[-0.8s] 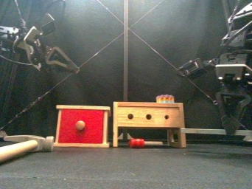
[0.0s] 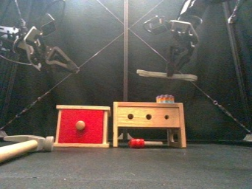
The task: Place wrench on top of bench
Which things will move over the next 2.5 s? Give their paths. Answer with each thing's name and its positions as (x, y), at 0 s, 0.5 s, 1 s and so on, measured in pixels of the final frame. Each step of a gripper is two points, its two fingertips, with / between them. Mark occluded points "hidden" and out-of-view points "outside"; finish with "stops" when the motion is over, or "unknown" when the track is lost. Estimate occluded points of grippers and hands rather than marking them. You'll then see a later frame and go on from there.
gray wrench: (167, 75) (154, 82) (147, 93) (142, 96) (140, 97) (140, 99)
right gripper: (170, 77)/(171, 77) (159, 83)/(160, 83) (152, 96)/(153, 95) (147, 99)/(148, 98) (145, 100)/(146, 98) (144, 99)/(146, 100)

